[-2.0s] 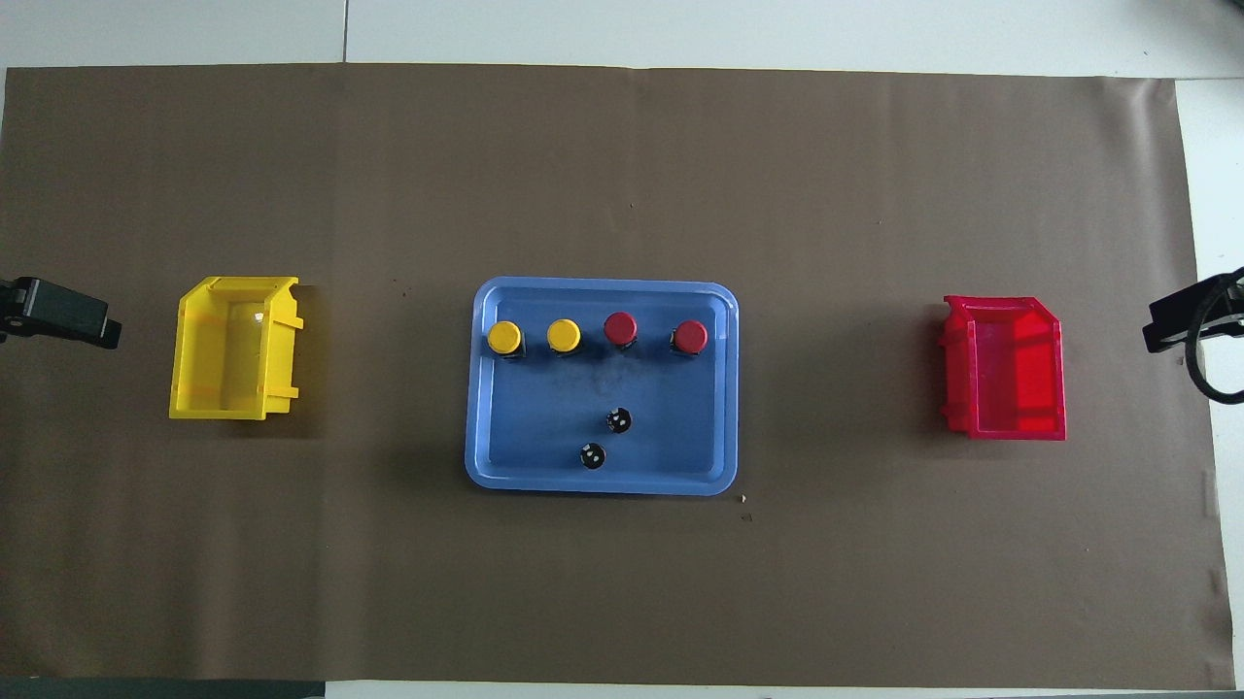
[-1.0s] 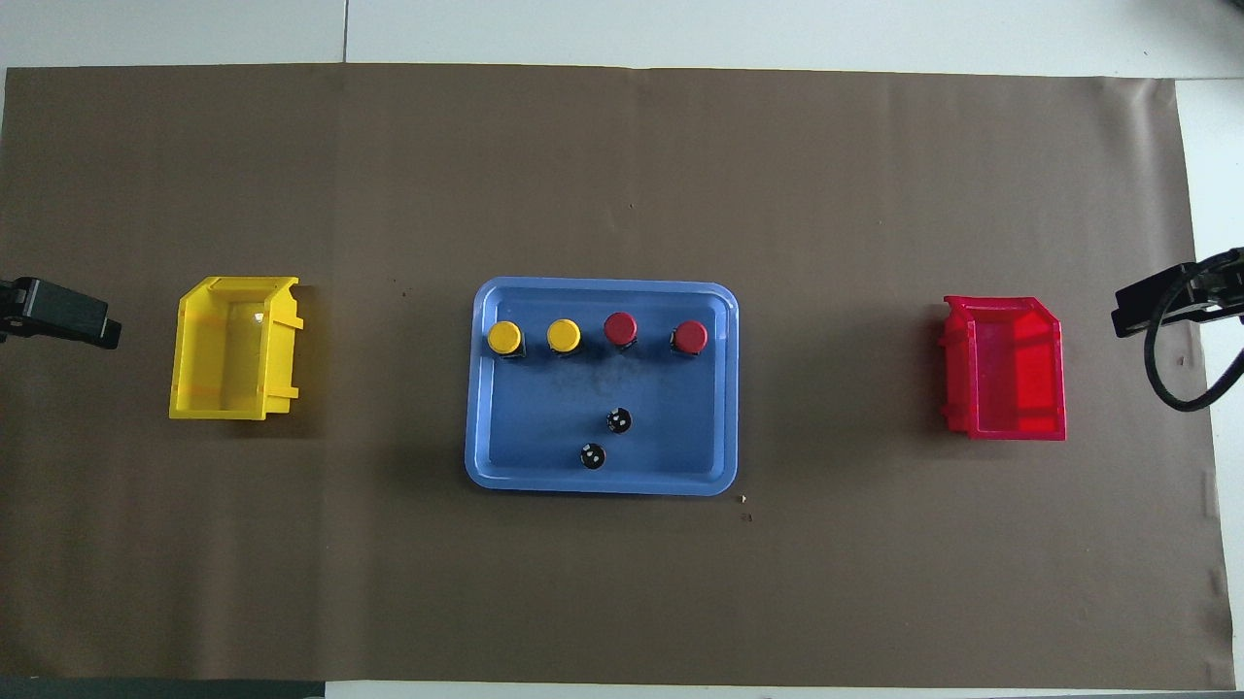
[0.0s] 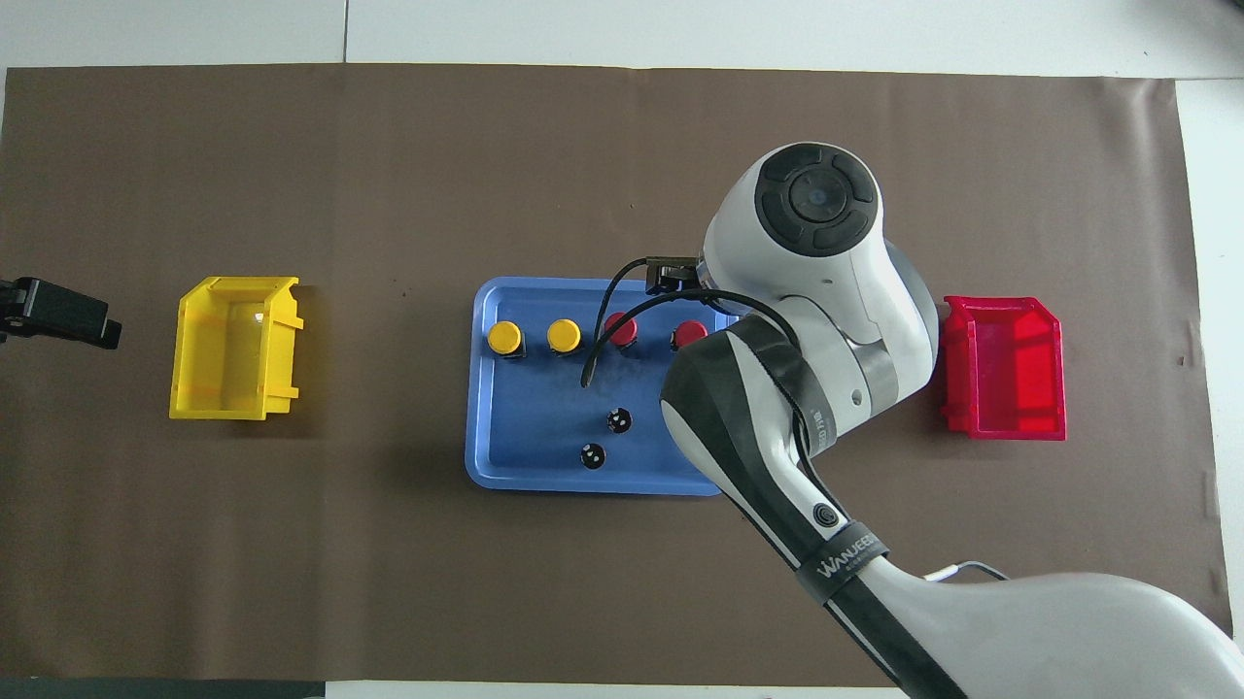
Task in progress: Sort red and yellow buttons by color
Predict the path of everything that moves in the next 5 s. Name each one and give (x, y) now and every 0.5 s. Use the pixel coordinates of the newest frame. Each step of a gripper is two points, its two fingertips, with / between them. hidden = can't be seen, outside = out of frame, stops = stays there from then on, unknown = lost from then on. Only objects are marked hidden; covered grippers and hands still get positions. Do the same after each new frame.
red button: (688, 338) (688, 338) hidden hidden hidden (1016, 331) (1011, 363) (1001, 390) (1004, 393) (1005, 394) hidden
yellow button: (505, 340) (505, 340) (505, 340) (505, 340) (505, 340) (505, 340) (505, 340) (505, 340) (505, 340) (505, 340) (398, 321)
robot's left gripper: (104, 334)/outside (104, 334)/outside (104, 334)/outside (104, 334)/outside (105, 335)/outside (357, 323)/(266, 319) (531, 332)/(464, 334) (518, 326)/(464, 329) (524, 329)/(473, 332) (518, 332)/(487, 336) (430, 311)/(394, 313)
robot's right gripper: (752, 297)/(674, 290) (736, 325)/(667, 320) (722, 336)/(666, 332) (710, 335)/(675, 333) (808, 278)/(772, 279) (1062, 320)/(1027, 326) (1046, 354)/(1013, 361) (1020, 380)/(989, 387) (1023, 387)/(988, 394) (1068, 320)/(997, 337) (923, 271)/(838, 276)

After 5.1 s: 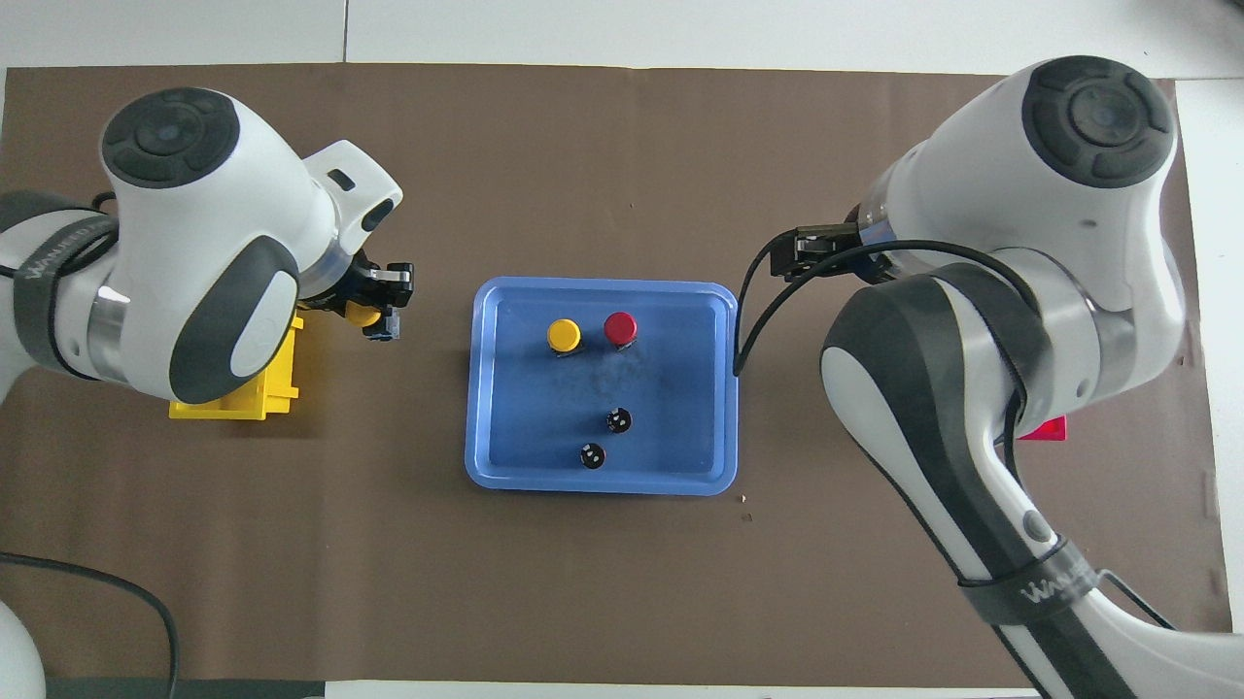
red button: (620, 330) hidden hidden hidden hidden (727, 256) (979, 283) (1007, 316) (999, 335) stops
yellow button: (369, 317) (208, 310) (217, 345) (225, 372) (227, 382) (227, 381) (227, 381) hidden (227, 381) stops
robot's left gripper: (381, 304)/(344, 305) (203, 298)/(166, 294) (213, 342)/(179, 338) (232, 360)/(200, 356) (239, 358)/(180, 351) (119, 301)/(18, 287) (257, 278)/(163, 266) (555, 321)/(479, 325) (580, 314)/(510, 322) (581, 322)/(524, 328) (577, 329)/(536, 333)
robot's right gripper: (872, 269)/(787, 269) (654, 286)/(580, 280) (650, 305)/(583, 301) (652, 322)/(598, 319) (635, 327)/(604, 326) (752, 269)/(718, 269) (1032, 265)/(995, 271) (1037, 308)/(1005, 315) (1024, 330)/(992, 336) (1021, 333)/(990, 339) (1028, 332)/(983, 342)

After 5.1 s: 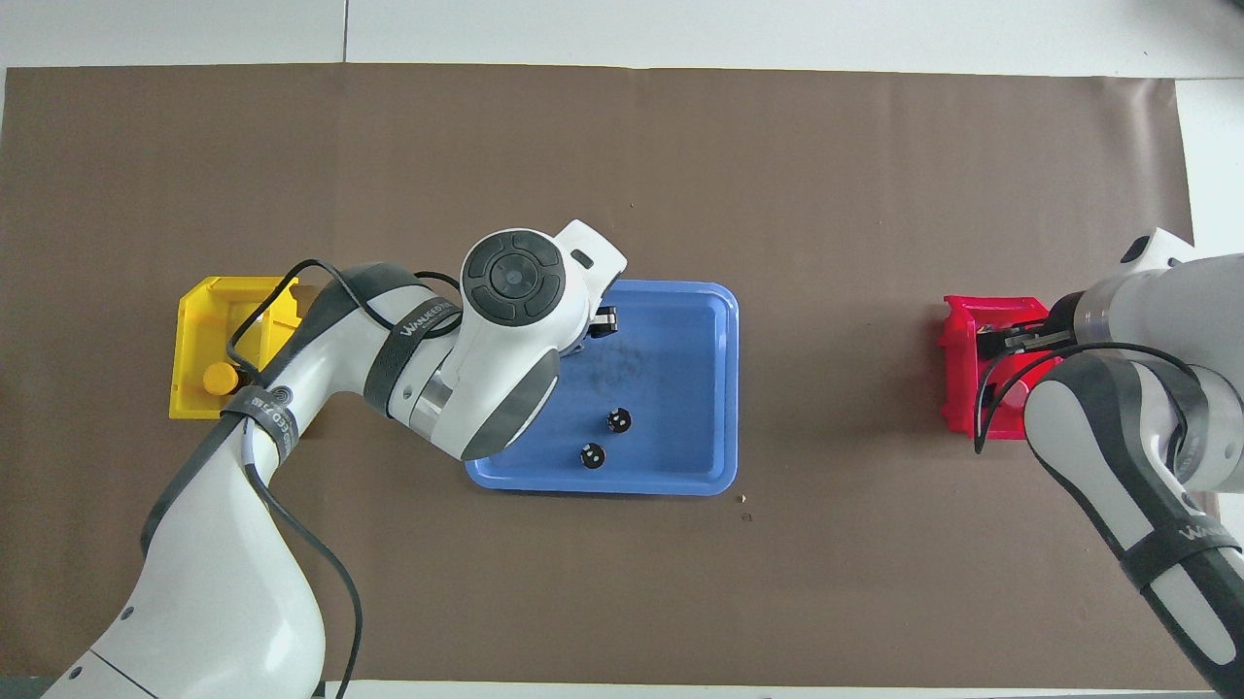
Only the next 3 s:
yellow button: hidden hidden (327, 296) (207, 289) (219, 305) (230, 315) (231, 318)
robot's left gripper: (572, 330)/(541, 333) (551, 321)/(519, 325) (306, 274)/(268, 272) (199, 270)/(164, 264) (212, 296)/(179, 289) (231, 309)/(200, 303) (239, 309)/(190, 298)
robot's right gripper: (1044, 326)/(986, 338) (1156, 282)/(1067, 300) outside/(1191, 307) outside/(1196, 309) outside/(1196, 315) outside/(1195, 315) outside/(1185, 325)

